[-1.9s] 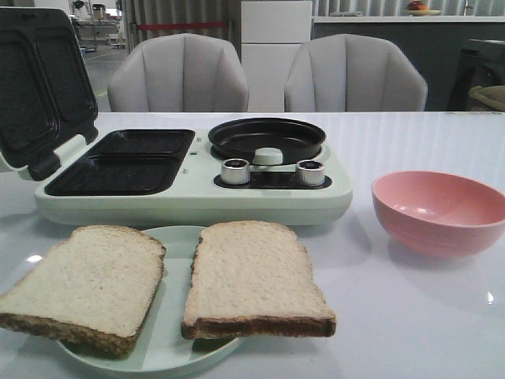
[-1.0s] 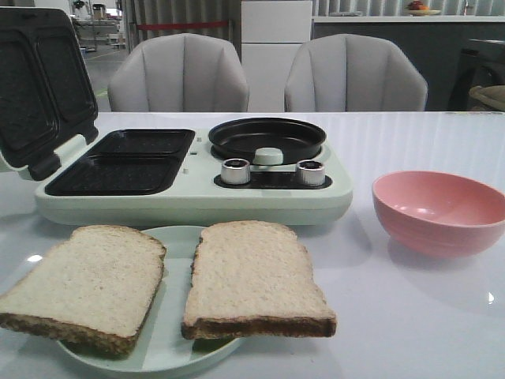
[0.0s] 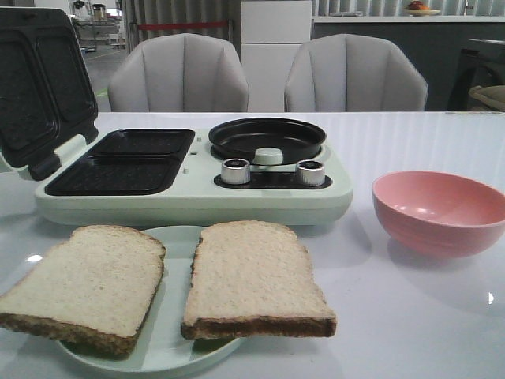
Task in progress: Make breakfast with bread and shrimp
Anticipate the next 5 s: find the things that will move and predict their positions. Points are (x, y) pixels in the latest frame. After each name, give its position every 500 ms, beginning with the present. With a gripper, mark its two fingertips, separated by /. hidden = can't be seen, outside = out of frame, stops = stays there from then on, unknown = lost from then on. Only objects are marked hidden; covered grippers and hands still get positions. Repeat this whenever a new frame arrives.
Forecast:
bread slice: (87, 286) (87, 286) (87, 286) (87, 286) (87, 286) (87, 286) (87, 286) (87, 286) (88, 285) (90, 285) (97, 276)
robot's left gripper: outside outside outside outside outside outside outside (3, 290)/outside (11, 298)/outside (16, 311)/(5, 350) (14, 317)/(8, 340)

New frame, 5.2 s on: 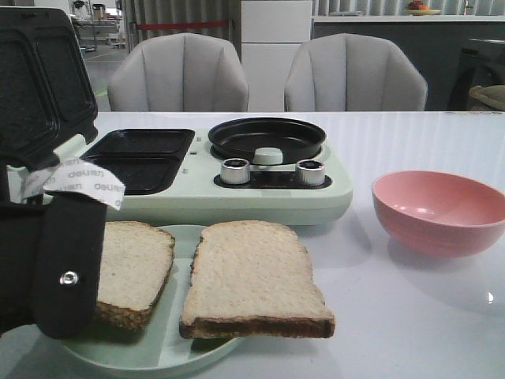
bread slice: (101, 270) (105, 246) (121, 70) (123, 29) (133, 64) (144, 99) (147, 116) (147, 132) (148, 137) stops
robot's left gripper: (25, 304)/(20, 326) (23, 253)/(20, 275) (31, 54)/(36, 77) (62, 14)/(68, 31) (109, 56)/(113, 68) (126, 97)/(129, 106) (124, 113)/(127, 123) (121, 142)/(124, 154) (126, 109)/(135, 142) (105, 90)/(121, 123) (51, 22)/(83, 44)

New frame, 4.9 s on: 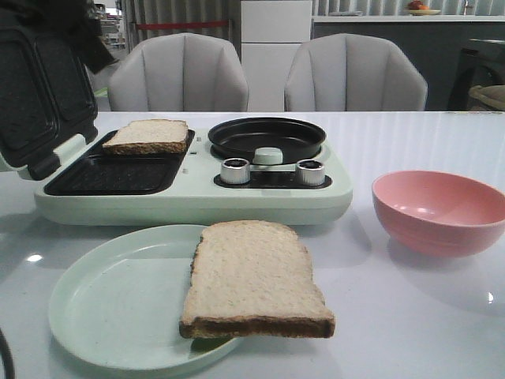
bread slice: (255, 280) (255, 280) (255, 280) (255, 280) (255, 280) (255, 280) (255, 280) (255, 280) (250, 282) (243, 285) (228, 270)
robot's left gripper: (68, 35)/(98, 59) outside outside outside outside outside stops
robot's right gripper: outside outside outside outside (502, 204)/outside (400, 259)/(436, 284) (336, 268)/(368, 298) (311, 278)/(352, 324) (271, 262)/(309, 304) (275, 277)/(292, 297) (269, 257)/(285, 278)

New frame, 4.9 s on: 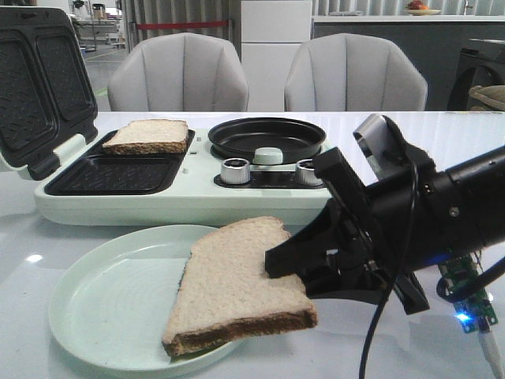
bread slice: (238, 287) (195, 216) (152, 146) (118, 117) (111, 133) (114, 149) (118, 156) stops
robot's right gripper: (270, 270)/(287, 291) (266, 168)/(281, 191) (194, 69)/(212, 90) (138, 100)/(154, 117) (126, 118)/(143, 133) (124, 117)/(153, 141) (132, 107)/(166, 128) (156, 34)/(198, 50) outside outside outside

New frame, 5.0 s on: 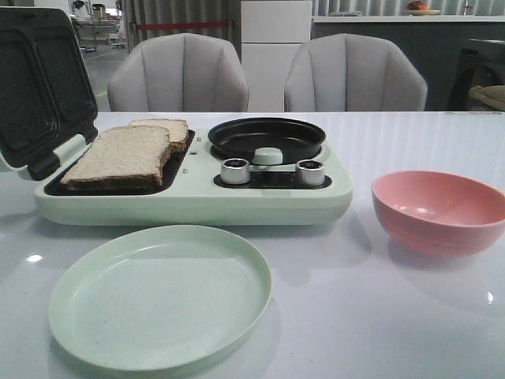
mint green sandwich maker lid: (39, 88) (39, 88) (39, 88) (39, 88) (39, 88) (39, 88) (98, 118) (118, 134) stops
robot's left gripper: outside outside outside outside outside outside (26, 37)/(37, 34) (112, 44)/(122, 41) outside outside outside

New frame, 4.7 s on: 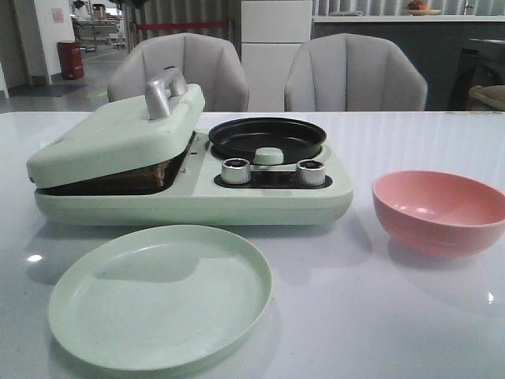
pink bowl: (440, 212) (440, 212) (440, 212) (440, 212) (440, 212) (440, 212) (426, 176) (402, 112) (309, 30) (294, 32) (290, 30)
shrimp pieces: hidden hidden hidden hidden hidden hidden hidden (400, 132) (291, 58) (287, 64) (289, 65)
robot's right gripper: outside outside outside outside (467, 182)/outside (457, 198)/(482, 198) (460, 204)/(473, 204) (433, 100)/(445, 98) outside outside outside

